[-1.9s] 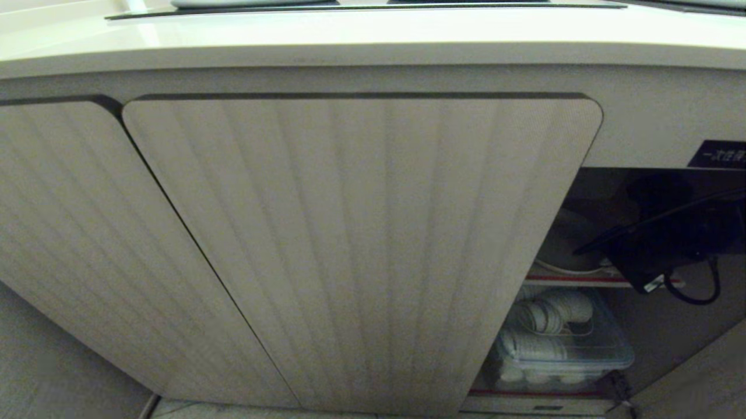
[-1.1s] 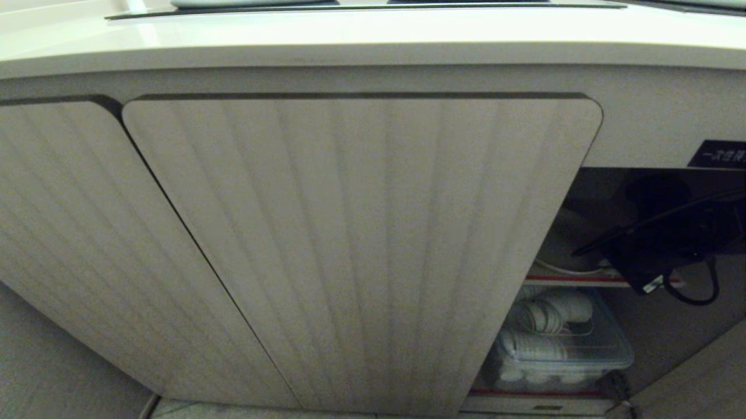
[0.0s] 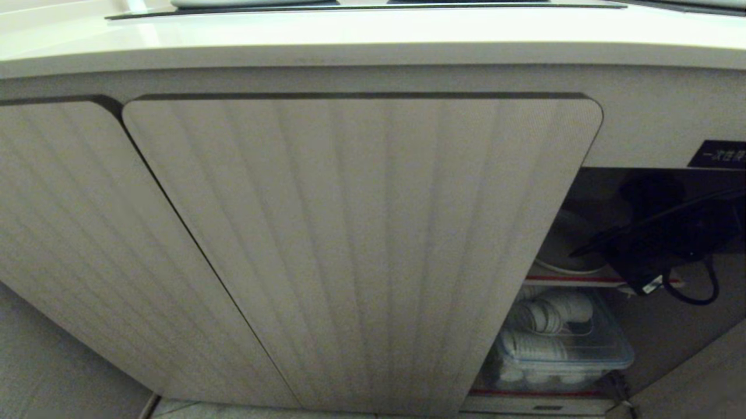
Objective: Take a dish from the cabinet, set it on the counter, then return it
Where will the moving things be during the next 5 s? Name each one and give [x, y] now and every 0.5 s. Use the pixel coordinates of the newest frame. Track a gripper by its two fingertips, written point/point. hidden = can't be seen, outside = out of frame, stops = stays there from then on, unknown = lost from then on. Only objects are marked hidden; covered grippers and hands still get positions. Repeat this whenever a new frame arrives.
robot's right gripper: [577, 243]/[611, 279] [578, 244]/[619, 283] [579, 246]/[625, 285] [585, 249]/[635, 284] [590, 249]/[646, 280] [596, 242]/[658, 263] [603, 222]/[670, 231] [606, 227]/[675, 234] [607, 226]/[676, 233] stops

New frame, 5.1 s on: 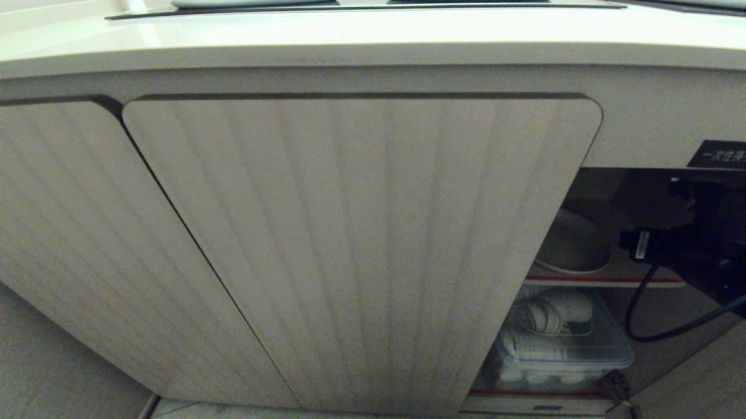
robot's right gripper: [611, 224]/[681, 231] [613, 225]/[685, 232] [612, 224]/[683, 231] [625, 225]/[670, 230] [646, 228]/[649, 228] [650, 232]/[652, 232] [655, 254]/[658, 254] [675, 274]/[678, 274] [697, 289]/[700, 289] [720, 327]/[723, 327] [731, 365]/[734, 365]

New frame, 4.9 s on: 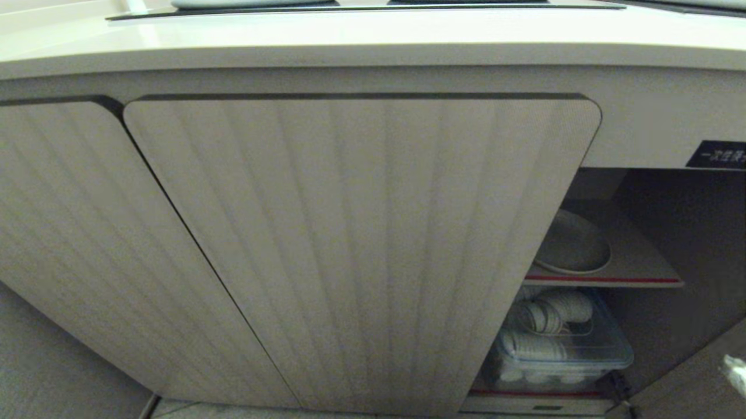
ribbed beige cabinet door: [713, 384] [713, 384] [713, 384] [713, 384] [713, 384] [713, 384] [713, 384] [706, 371] [696, 349] [690, 326] [684, 303]
robot's right gripper: [729, 359]/[732, 359] outside outside outside stops

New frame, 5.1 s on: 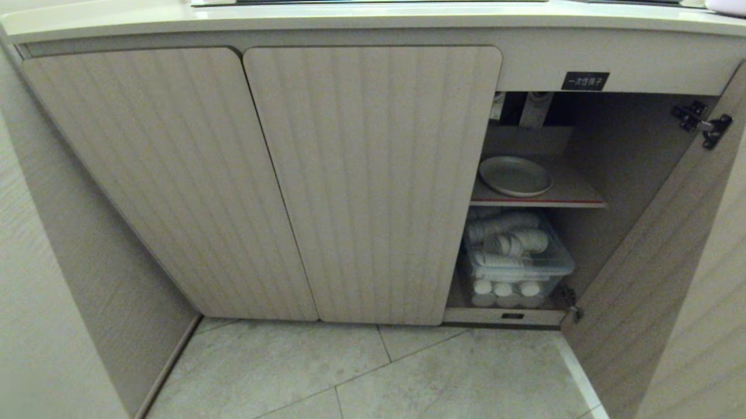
ribbed beige cabinet door: [683, 300] [683, 300] [683, 300] [683, 299] [674, 284] [660, 264] [647, 256] stops

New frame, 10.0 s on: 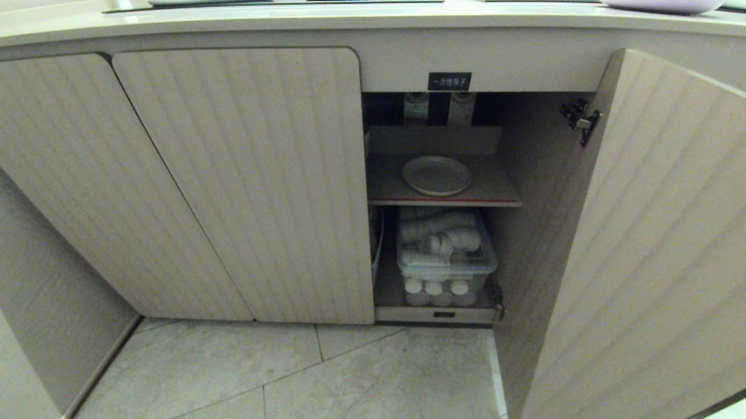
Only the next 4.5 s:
ribbed beige cabinet door: [639, 256] [638, 256] [638, 256] [637, 256] [635, 255] [631, 254] [621, 246] [610, 239] [580, 234] [537, 231]
robot's right gripper: outside outside outside outside outside [744, 286]/[744, 285] [691, 257]/[692, 257] [650, 239]/[650, 239] [605, 212]/[606, 212] [561, 197]/[563, 197]

